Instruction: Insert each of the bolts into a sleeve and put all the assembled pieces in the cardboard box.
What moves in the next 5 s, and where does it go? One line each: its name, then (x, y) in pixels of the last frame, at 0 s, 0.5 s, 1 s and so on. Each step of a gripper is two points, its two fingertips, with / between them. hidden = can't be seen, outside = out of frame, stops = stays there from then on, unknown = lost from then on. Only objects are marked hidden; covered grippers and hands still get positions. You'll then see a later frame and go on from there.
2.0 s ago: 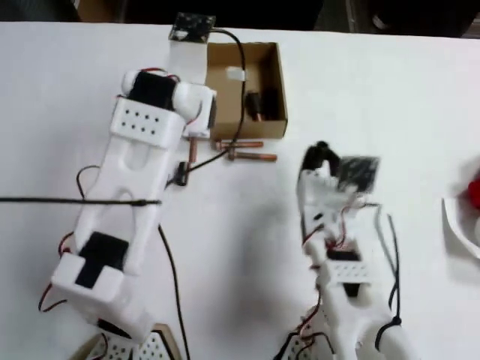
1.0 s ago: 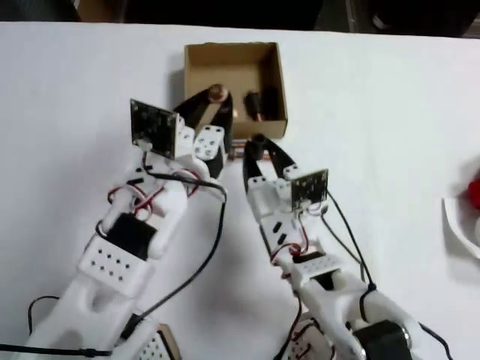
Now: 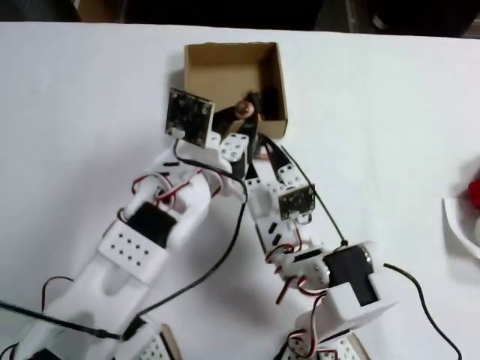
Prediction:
copper bolt: (236, 121) (241, 116) (245, 114) (247, 122) (250, 133) (253, 137) (253, 142) (256, 127) (260, 107) (254, 98) hidden
black sleeve: (255, 147) hidden hidden hidden hidden hidden hidden (255, 130) (260, 109) (254, 100) hidden
left gripper: (238, 107)/(251, 114) (241, 103)/(255, 110) (244, 102)/(258, 108) (244, 112)/(258, 118) (243, 122)/(263, 131) (242, 122)/(275, 137) (228, 90)/(270, 108) (168, 89)/(215, 99) (103, 154)/(150, 150) (114, 184)/(154, 182) (117, 192)/(156, 190)
right gripper: (247, 141)/(263, 138) (248, 141)/(265, 138) (249, 141)/(265, 138) (248, 141)/(265, 138) (248, 142)/(264, 139) (249, 142)/(265, 139) (247, 143)/(264, 139) (247, 126)/(264, 123) (252, 106)/(269, 104) (247, 100)/(263, 97) (239, 83)/(253, 79)

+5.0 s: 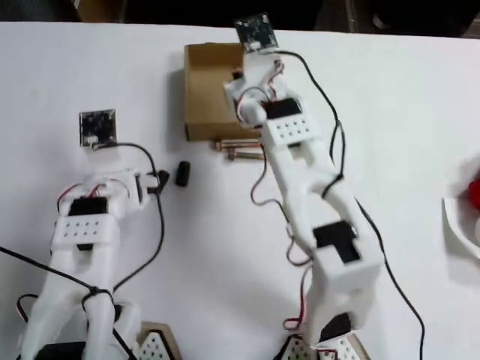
left gripper: (117, 192)/(156, 190) (118, 196)/(156, 194) (118, 196)/(156, 194) (118, 196)/(156, 194) (118, 196)/(156, 194) (117, 195)/(156, 193) (93, 186)/(133, 181) (43, 190)/(78, 178) (41, 192)/(76, 180) stops
right gripper: (239, 83)/(253, 79) (236, 92)/(251, 88) (235, 101)/(250, 98) (237, 104)/(251, 101) (236, 103)/(253, 100) (238, 103)/(256, 97) (234, 108)/(251, 98) (192, 130)/(210, 121) (171, 162)/(189, 154) (170, 168)/(189, 160) (171, 174)/(190, 168)

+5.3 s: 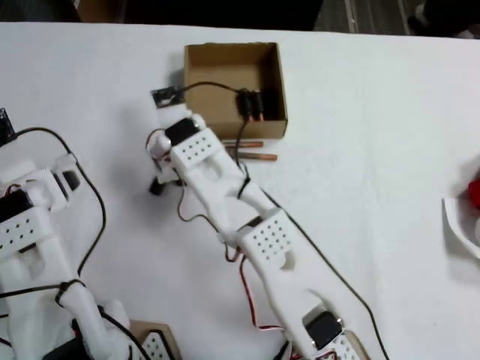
black sleeve: (182, 173) (182, 173) hidden hidden hidden hidden (295, 110) (329, 138) (336, 152) (337, 159) (352, 162)
left gripper: (41, 194)/(77, 182) (42, 196)/(78, 184) (42, 196)/(78, 184) (46, 194)/(82, 182) (56, 191)/(92, 180) (64, 187)/(101, 177) (116, 180)/(154, 178) (179, 171)/(211, 177) (202, 165)/(230, 175) (217, 161)/(241, 169) (233, 162)/(253, 153)
right gripper: (172, 177)/(191, 172) (174, 176)/(190, 172) (179, 149)/(193, 145) (193, 120)/(207, 115) (208, 96)/(224, 93) (243, 89)/(259, 87) (279, 105)/(297, 105) (320, 136)/(338, 136) (327, 148)/(345, 148) (328, 154)/(346, 154) (344, 156)/(362, 157)

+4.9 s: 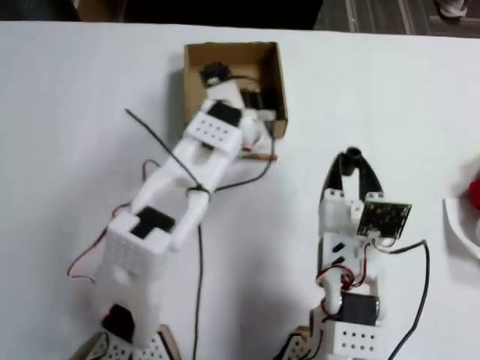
black sleeve: (350, 161) (360, 163) (360, 163) (360, 163) (360, 163) (360, 163) (360, 163) (360, 163) (360, 163) (367, 164) (367, 164)
left gripper: (231, 161)/(253, 154) (240, 164)/(253, 148) (243, 166)/(254, 150) (243, 166)/(253, 151) (239, 165)/(249, 151) (238, 165)/(248, 151) (237, 165)/(247, 151) (247, 163)/(254, 151) (248, 163)/(253, 152) (245, 161)/(248, 153) (241, 163)/(244, 155)
right gripper: (342, 155)/(360, 157) (353, 157)/(371, 159) (353, 157)/(371, 159) (353, 157)/(371, 159) (353, 157)/(371, 159) (353, 157)/(371, 159) (353, 157)/(371, 159) (353, 157)/(371, 159) (353, 157)/(371, 159) (360, 157)/(378, 160) (360, 157)/(378, 160)

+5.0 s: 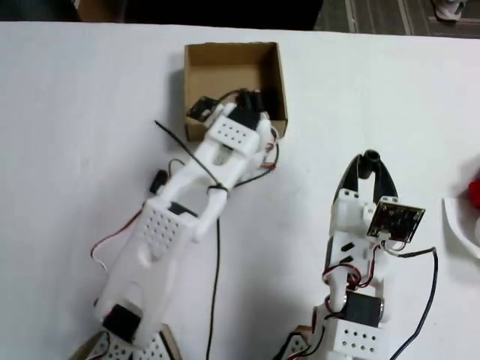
black sleeve: (367, 164) (367, 164) (365, 164) (355, 162) (355, 162) (352, 162) (349, 161) (347, 161) (335, 161) (313, 164) (303, 161)
copper bolt: (251, 160) (244, 169) (225, 187) (222, 187) (221, 187) (221, 187) (222, 187) (226, 181) (239, 148) (257, 101) (251, 111)
left gripper: (241, 163)/(244, 155) (232, 168)/(238, 162) (220, 186)/(228, 184) (219, 184)/(227, 187) (217, 184)/(226, 186) (217, 184)/(226, 186) (218, 184)/(227, 186) (222, 178)/(231, 180) (234, 144)/(243, 145) (251, 97)/(262, 95) (243, 105)/(255, 102)
right gripper: (360, 157)/(378, 160) (360, 157)/(378, 160) (357, 157)/(375, 160) (347, 156)/(365, 157) (347, 156)/(365, 157) (344, 156)/(362, 157) (341, 155)/(359, 157) (339, 155)/(357, 156) (326, 156)/(344, 156) (305, 159)/(323, 158) (295, 157)/(312, 157)

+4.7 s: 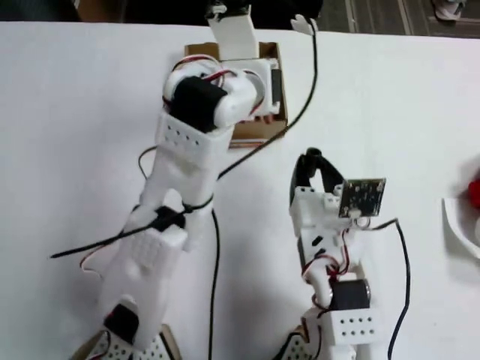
black sleeve: (312, 162) (298, 160) (292, 152) (285, 139) (275, 135) (265, 136) (266, 137) hidden hidden hidden hidden
copper bolt: (260, 96) (245, 121) (231, 129) (219, 133) (226, 117) (236, 103) (251, 101) (257, 104) (260, 109) (262, 120) (262, 132)
left gripper: (253, 92)/(264, 89) (236, 114)/(248, 110) (222, 120)/(235, 119) (210, 123)/(225, 125) (221, 107)/(237, 110) (234, 90)/(250, 95) (250, 88)/(266, 94) (255, 93)/(271, 99) (258, 99)/(273, 106) (259, 110)/(274, 118) (256, 124)/(281, 129)
right gripper: (304, 157)/(321, 157) (289, 157)/(307, 157) (283, 149)/(300, 148) (276, 136)/(294, 134) (266, 131)/(283, 129) (257, 133)/(274, 130) stops

